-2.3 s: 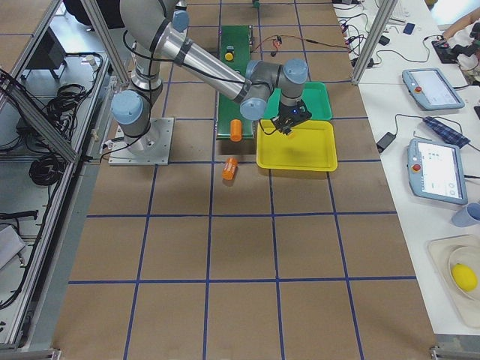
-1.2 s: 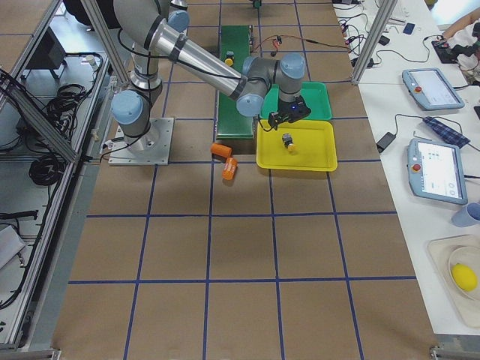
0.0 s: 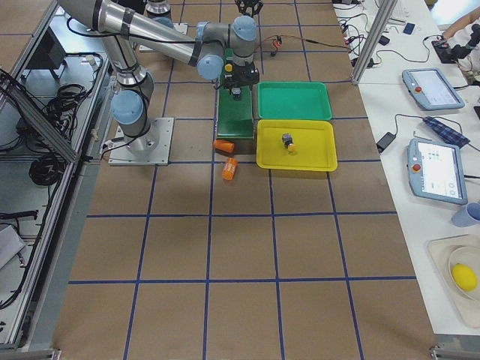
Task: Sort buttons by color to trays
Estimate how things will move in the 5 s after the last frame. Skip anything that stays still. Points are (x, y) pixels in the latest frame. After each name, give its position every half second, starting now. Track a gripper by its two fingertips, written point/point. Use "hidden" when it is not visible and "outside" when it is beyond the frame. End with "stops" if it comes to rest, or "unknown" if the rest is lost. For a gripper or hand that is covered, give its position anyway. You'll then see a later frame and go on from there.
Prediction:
yellow push button: (229, 65) hidden hidden hidden hidden hidden (229, 81) (229, 83) (229, 86) (229, 89) (229, 92)
green push button: (236, 93) (237, 96) (237, 99) (238, 102) (241, 104) (264, 101) (284, 99) (287, 104) (289, 107) stops
robot's left gripper: (249, 25)/(243, 25) (242, 37)/(234, 37) (251, 32)/(236, 33) (255, 7)/(239, 9) outside outside outside outside outside stops
robot's right gripper: (249, 90)/(230, 94) (249, 94)/(230, 96) (251, 98)/(232, 100) (250, 101)/(231, 103) (244, 104)/(235, 105) (260, 97)/(252, 99) (290, 99)/(282, 101) (294, 99)/(283, 102) (279, 86)/(260, 89) (250, 89)/(230, 89) (245, 89)/(226, 90)

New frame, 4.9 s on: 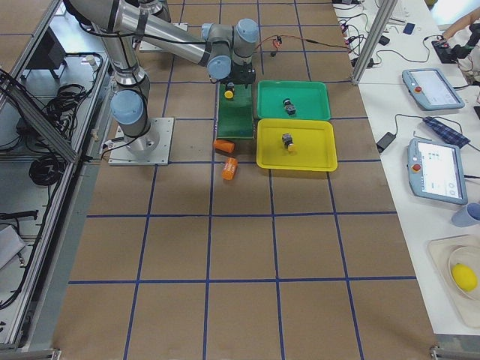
yellow push button: (229, 92) (229, 94) (229, 97) (244, 103) (265, 109) (278, 119) (277, 134) (276, 145) stops
robot's right gripper: (245, 89)/(226, 89) (242, 92)/(224, 92) (237, 96)/(221, 96) (240, 95)/(232, 96) (271, 99)/(263, 101) (285, 124)/(276, 126) (289, 127)/(271, 132) (273, 97)/(254, 100) (254, 81)/(234, 83) (251, 83)/(232, 86) (247, 86)/(228, 89)

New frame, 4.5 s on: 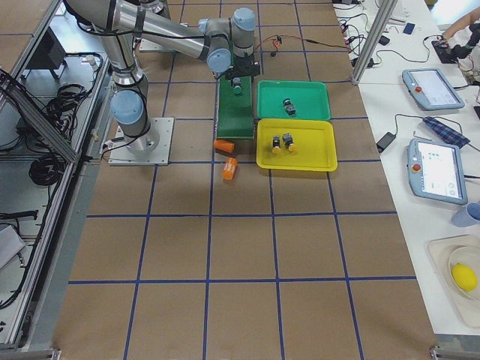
green push button: (237, 86) (237, 89) (237, 91) (245, 91) (258, 90) (270, 94) (283, 101) (288, 104) stops
robot's right gripper: (251, 83)/(232, 86) (247, 86)/(229, 89) (242, 91)/(224, 93) (240, 94)/(228, 95) (254, 89)/(246, 90) (284, 93)/(276, 95) (294, 101)/(286, 104) (300, 97)/(282, 102) (290, 84)/(271, 90) (267, 70)/(249, 76) (245, 60)/(231, 69)

